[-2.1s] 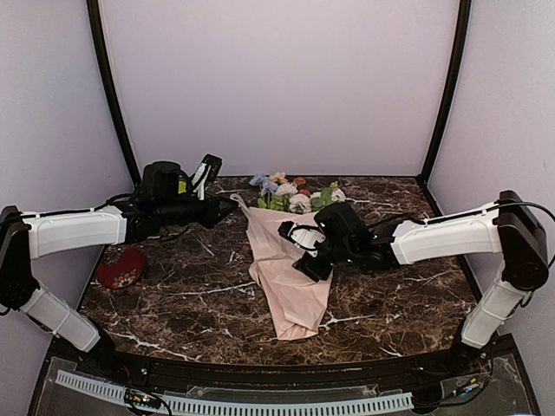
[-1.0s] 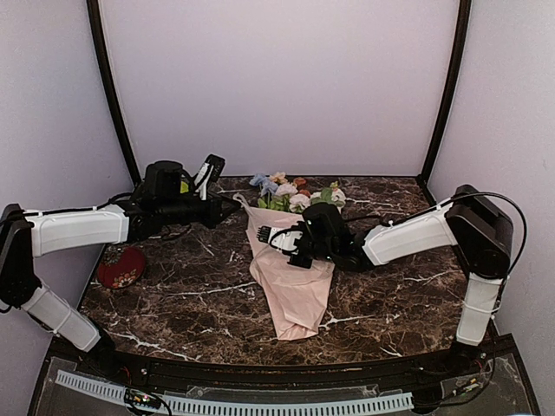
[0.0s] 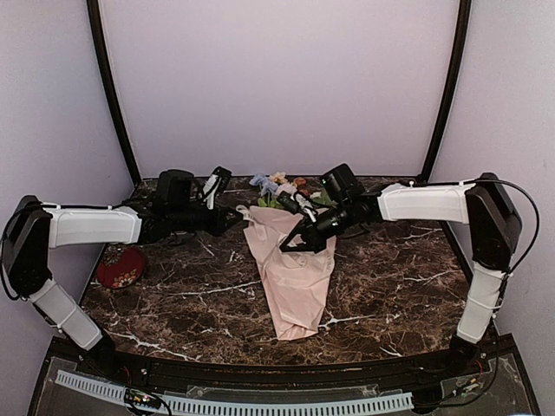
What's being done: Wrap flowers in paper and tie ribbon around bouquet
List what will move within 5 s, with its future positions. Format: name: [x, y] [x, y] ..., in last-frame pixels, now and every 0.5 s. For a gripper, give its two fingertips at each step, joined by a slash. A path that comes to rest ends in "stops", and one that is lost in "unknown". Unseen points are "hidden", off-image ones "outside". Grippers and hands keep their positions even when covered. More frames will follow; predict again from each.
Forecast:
cream printed ribbon: [284, 250] [286, 252] [288, 254] [288, 254] [288, 254] [286, 256] [278, 246] [287, 248] [292, 254] stops
robot's left gripper: [242, 217]/[242, 217] [245, 226]/[245, 226] [245, 231]/[245, 231] [245, 231]/[245, 231] [245, 232]/[245, 232] [240, 232]/[240, 232] [221, 231]/[221, 231] [220, 231]/[220, 231] [217, 243]/[217, 243] stops
robot's right gripper: [281, 250]/[281, 250] [285, 248]/[287, 245] [297, 229]/[304, 224] [287, 267]/[294, 258] [294, 269]/[299, 264] [281, 272]/[281, 271] [316, 239]/[316, 239] [344, 241]/[344, 241] [374, 249]/[385, 245] [334, 271]/[346, 264] [323, 293]/[334, 277]

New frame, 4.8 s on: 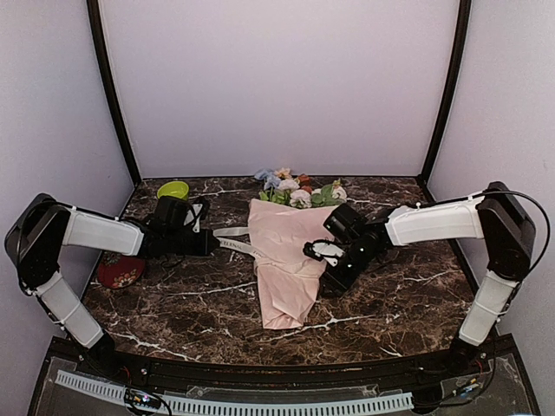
flower bouquet in pink paper: [293, 241] [293, 241] [293, 241] [293, 241] [293, 241] [293, 241] [293, 241] [294, 234] [294, 224] [289, 227] [287, 234]
cream printed ribbon: [293, 257] [290, 257] [286, 256] [291, 243] [297, 228] [297, 211] [292, 201] [296, 214] [305, 242] [303, 249] [303, 257]
robot's left gripper: [218, 244]/[218, 244] [218, 244]/[218, 244] [216, 241]/[216, 241] [220, 236]/[220, 236] [228, 220]/[228, 220] [237, 226]/[237, 226] [242, 234]/[242, 234] [240, 232]/[240, 232] [187, 262]/[187, 262] [173, 265]/[173, 265] [176, 265]/[176, 265]
robot's right gripper: [322, 295]/[334, 280] [325, 291]/[330, 279] [341, 280]/[341, 280] [349, 194]/[350, 194] [346, 120]/[346, 120] [320, 110]/[320, 110] [304, 81]/[305, 81] [302, 101]/[302, 101] [478, 214]/[478, 214] [487, 220]/[488, 220] [478, 211]/[478, 211]

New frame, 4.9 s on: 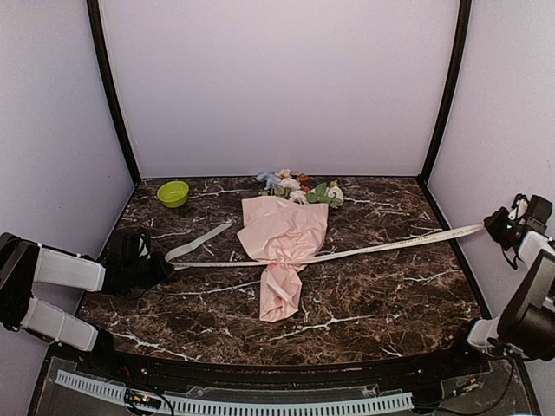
flower bouquet in pink paper: [287, 234] [288, 236] [290, 238] [294, 244] stops
cream printed ribbon: [302, 256] [310, 262] [334, 259] [326, 277] [319, 274] [317, 272] [317, 272] [312, 274] stops
robot's left gripper: [171, 267]/[171, 267] [222, 233]/[222, 233] [272, 244]/[272, 244] [283, 249]/[283, 249] [263, 217]/[263, 217] [262, 210]/[262, 210] [262, 209]/[262, 209] [244, 202]/[244, 203] [218, 253]/[234, 267] [260, 251]/[271, 281] [282, 263]/[286, 274]
robot's right gripper: [486, 218]/[486, 219] [388, 208]/[388, 208] [381, 182]/[381, 183] [374, 262]/[392, 263] [284, 258]/[289, 247] [267, 253]/[268, 250] [265, 249]/[266, 247] [271, 254]/[271, 254] [279, 266]/[279, 266] [279, 264]/[279, 263] [280, 261]/[280, 260]

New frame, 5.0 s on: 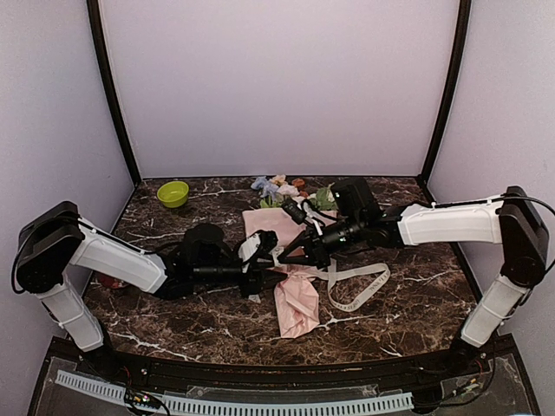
cream printed ribbon: [312, 276] [312, 276] [312, 276] [297, 272] [281, 267] [266, 262] [263, 269] [260, 277] stops
robot's left gripper: [281, 264]/[286, 276] [285, 262]/[285, 262] [285, 266]/[285, 266] [285, 265]/[285, 265] [284, 265]/[284, 265] [284, 274]/[284, 274] stops
robot's right gripper: [279, 261]/[279, 260] [294, 250]/[301, 243] [331, 290]/[345, 287] [336, 301]/[337, 301] [309, 136]/[309, 136] [187, 212]/[196, 208] [246, 195]/[271, 182] [290, 275]/[296, 253] [278, 272]/[281, 258] [281, 263]/[285, 245] [276, 265]/[276, 265]

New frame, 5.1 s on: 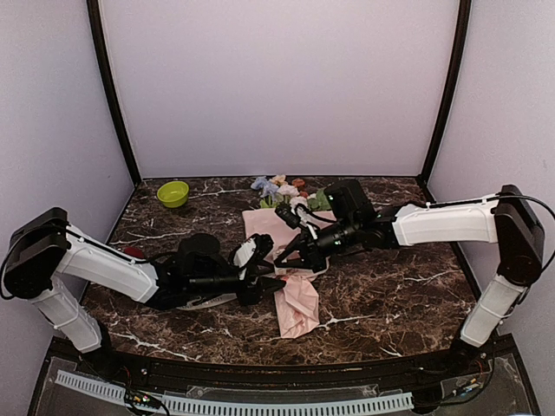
cream printed ribbon: [257, 281] [252, 282] [251, 283] [273, 279] [297, 274] [315, 275] [320, 289] [319, 296] stops
robot's left gripper: [276, 268]/[284, 283] [176, 255]/[201, 252] [168, 281]/[174, 280] [226, 239]/[226, 239] [363, 236]/[363, 236] [428, 280]/[428, 280] [415, 293]/[415, 320] [373, 253]/[374, 294] [275, 241]/[286, 257] [286, 251]/[294, 263] [287, 257]/[287, 257]
robot's right gripper: [276, 264]/[276, 264] [276, 262]/[276, 262] [276, 262]/[276, 262] [277, 254]/[277, 254] [282, 233]/[282, 233] [287, 237]/[287, 236] [289, 239]/[289, 239] [289, 240]/[289, 239] [288, 239]/[288, 239] [284, 241]/[284, 241] [292, 243]/[297, 238]

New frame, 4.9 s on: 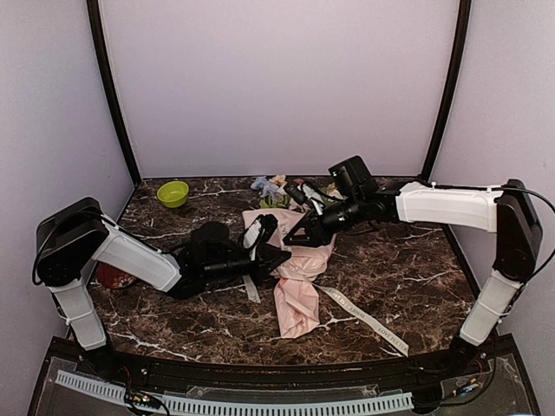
robot's right gripper: [285, 242]/[288, 238] [292, 269]/[298, 263] [288, 278]/[294, 272] [292, 275]/[293, 274] [309, 271]/[309, 271] [320, 272]/[325, 270] [299, 249]/[310, 243] [303, 252]/[306, 250] [300, 259]/[303, 256] [303, 261]/[307, 258] [296, 257]/[301, 252]

